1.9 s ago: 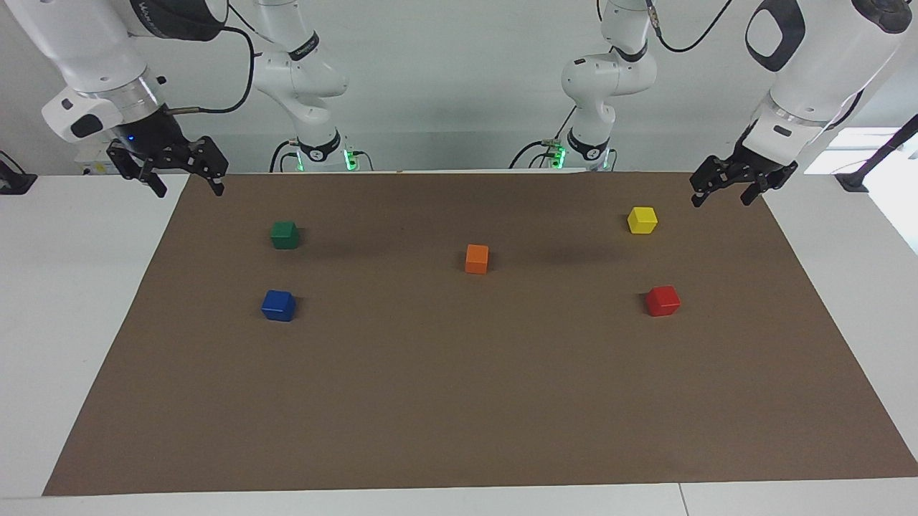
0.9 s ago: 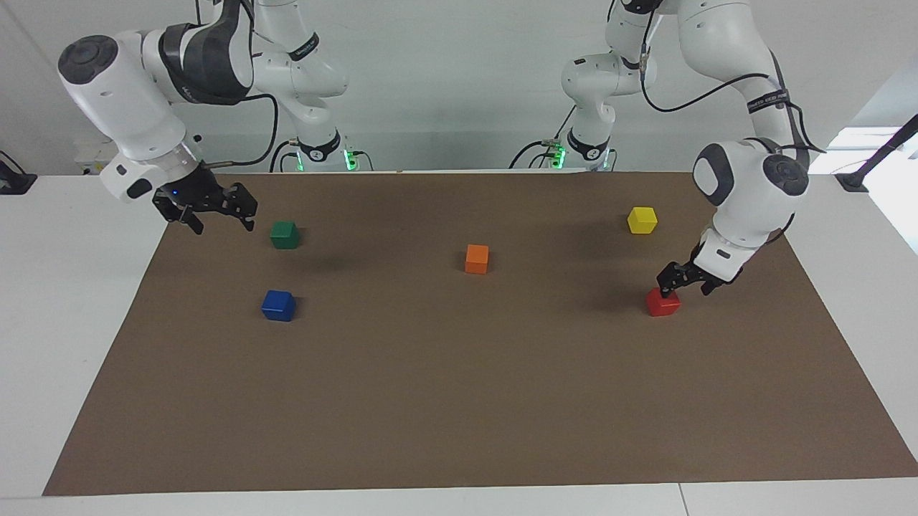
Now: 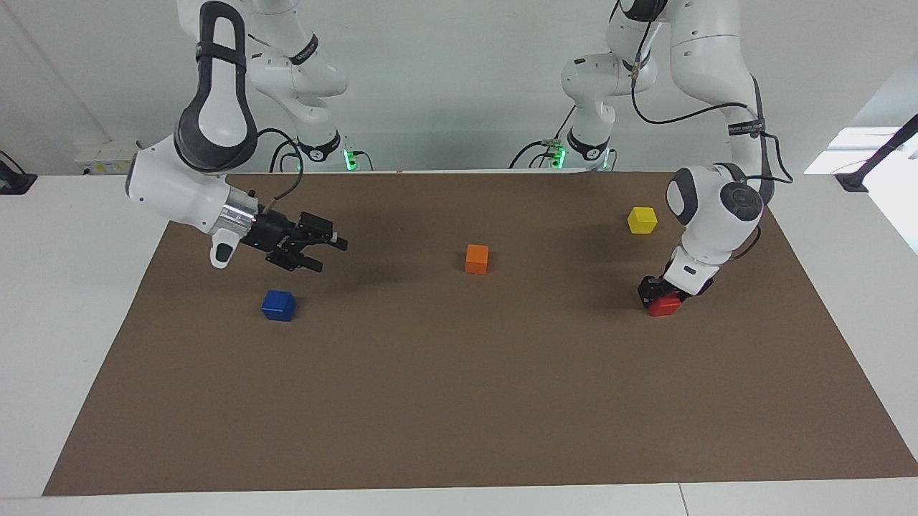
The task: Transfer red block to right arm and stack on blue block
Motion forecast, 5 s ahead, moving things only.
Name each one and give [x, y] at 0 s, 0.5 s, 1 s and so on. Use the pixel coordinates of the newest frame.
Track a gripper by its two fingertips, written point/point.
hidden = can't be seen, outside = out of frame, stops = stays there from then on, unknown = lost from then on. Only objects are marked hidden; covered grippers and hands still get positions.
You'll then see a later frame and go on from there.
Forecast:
red block: [663, 301] [667, 283] [627, 241] [573, 224] [520, 215] [502, 209] [488, 206] [477, 204] stops
robot's left gripper: [646, 306]/[678, 303] [655, 296]/[672, 287] [611, 243]/[623, 228] [546, 222]/[551, 203] [515, 229]/[514, 209] [500, 225]/[497, 205] [479, 220]/[477, 200] stops
robot's right gripper: [322, 268]/[345, 248] [354, 265]/[371, 241] [401, 275]/[408, 250] [455, 236]/[448, 207] [475, 218]/[457, 191] [482, 214]/[455, 190] [488, 220]/[464, 195] [489, 218]/[466, 194] [498, 220]/[473, 194] [498, 213]/[483, 197] [498, 213]/[483, 197]

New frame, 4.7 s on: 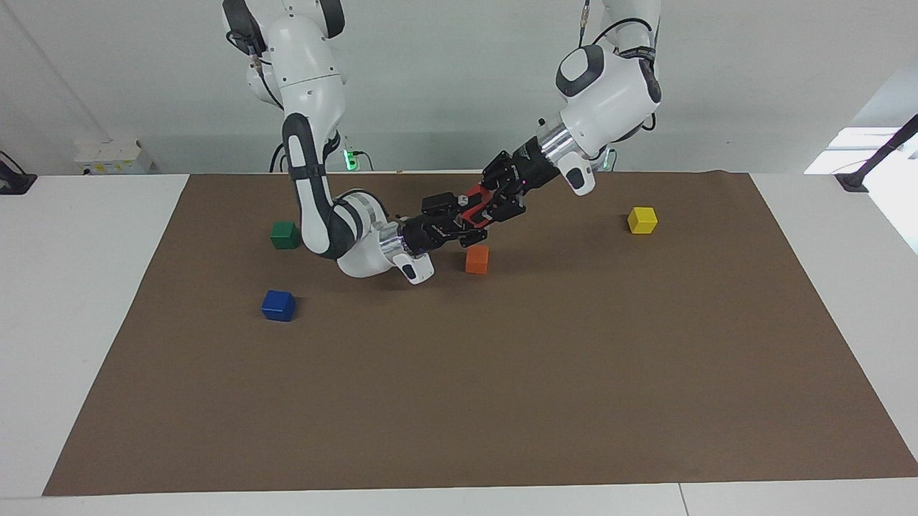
red block: [475, 206] [475, 206] [480, 223] [434, 235] [383, 246] [310, 256] [269, 275] [261, 289] [266, 291] stops
robot's left gripper: [473, 220]/[470, 201] [480, 219]/[474, 193] [568, 235]/[549, 201] [655, 252]/[647, 226] [695, 246]/[715, 223] [698, 259]/[736, 242] [678, 245]/[716, 231] [690, 239]/[734, 235] [688, 237]/[733, 233] [693, 215]/[739, 211] [691, 211]/[737, 207]
robot's right gripper: [498, 214]/[483, 197] [497, 216]/[482, 200] [498, 232]/[487, 214] [455, 258]/[457, 239] [389, 258]/[403, 242] [299, 267]/[321, 258] [256, 289]/[281, 287] [250, 300]/[275, 302] [254, 303]/[278, 306] stops

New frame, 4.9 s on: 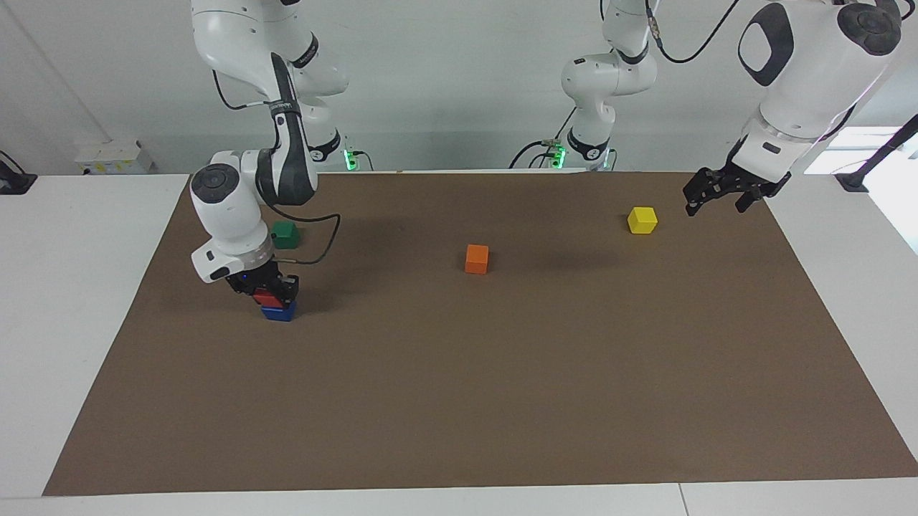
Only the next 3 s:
robot's right gripper: [260, 303]/[284, 306] [258, 303]/[282, 307] [250, 302]/[289, 308] [235, 293]/[278, 299] [210, 258]/[260, 259] [190, 200]/[242, 198] [189, 188]/[240, 186]

